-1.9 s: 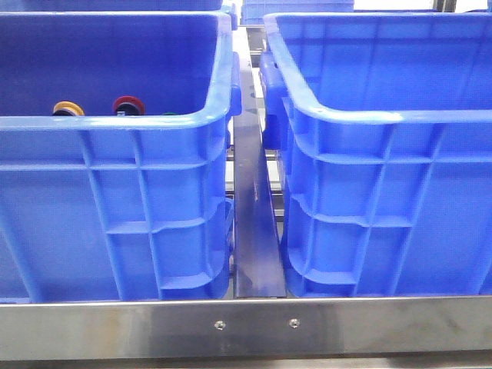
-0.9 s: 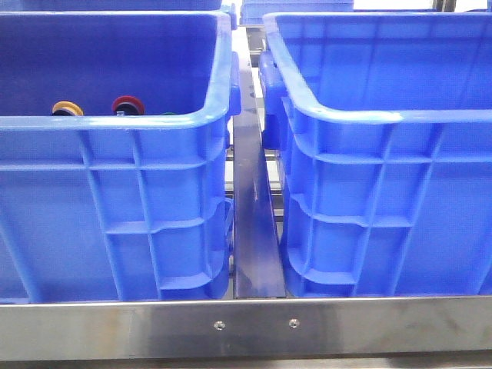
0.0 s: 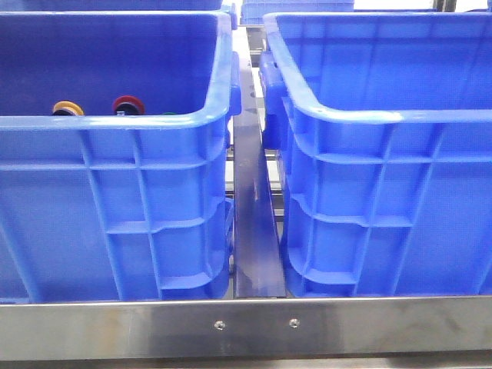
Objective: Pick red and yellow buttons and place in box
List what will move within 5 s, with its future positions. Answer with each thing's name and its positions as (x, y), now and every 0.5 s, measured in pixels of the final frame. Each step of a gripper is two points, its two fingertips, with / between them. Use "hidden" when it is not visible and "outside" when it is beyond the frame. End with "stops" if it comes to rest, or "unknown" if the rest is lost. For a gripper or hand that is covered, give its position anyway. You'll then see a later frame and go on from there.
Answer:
yellow push button: (67, 113) (67, 113) hidden hidden (76, 94) (85, 23) (186, 8) (216, 8) stops
left gripper: outside (0, 91)/(29, 81) (19, 126)/(68, 117) (39, 139)/(79, 132) (52, 118)/(77, 112) (68, 40)/(91, 32) (168, 28)/(191, 17) (198, 29)/(220, 17) stops

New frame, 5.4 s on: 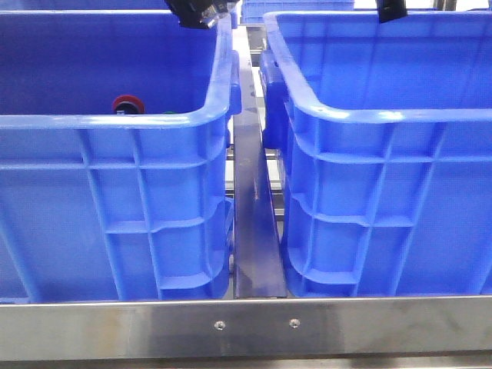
yellow push button: (217, 7) (217, 5) hidden (407, 43) (403, 73) (399, 102) hidden hidden hidden hidden hidden
left gripper: (200, 28)/(221, 15) (199, 26)/(222, 14) outside outside outside outside outside outside outside (74, 112)/(139, 101) (97, 132)/(140, 123)
right gripper: outside outside outside outside outside (377, 96)/(415, 94) (374, 69)/(423, 68) outside outside outside outside

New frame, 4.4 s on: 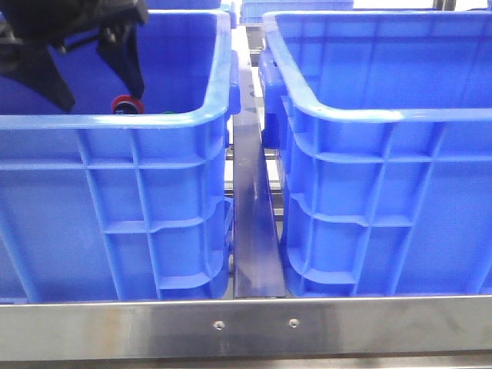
red push button: (128, 111) (126, 111) (127, 96) (130, 75) hidden (301, 2) (301, 2) (329, 1) (374, 22) (444, 75) (472, 98)
left gripper: (69, 108)/(138, 97) (92, 128)/(140, 119) (110, 128)/(139, 118) (145, 70)/(164, 59) (218, 11)/(235, 4) (289, 15)/(307, 5) (289, 15)/(307, 5) outside outside outside outside

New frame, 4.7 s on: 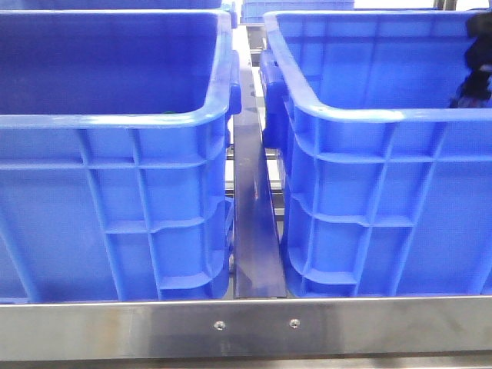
right gripper: (469, 65)/(490, 66) (464, 63)/(490, 65) (458, 62)/(490, 64) (457, 52)/(490, 54) outside outside outside outside outside outside outside

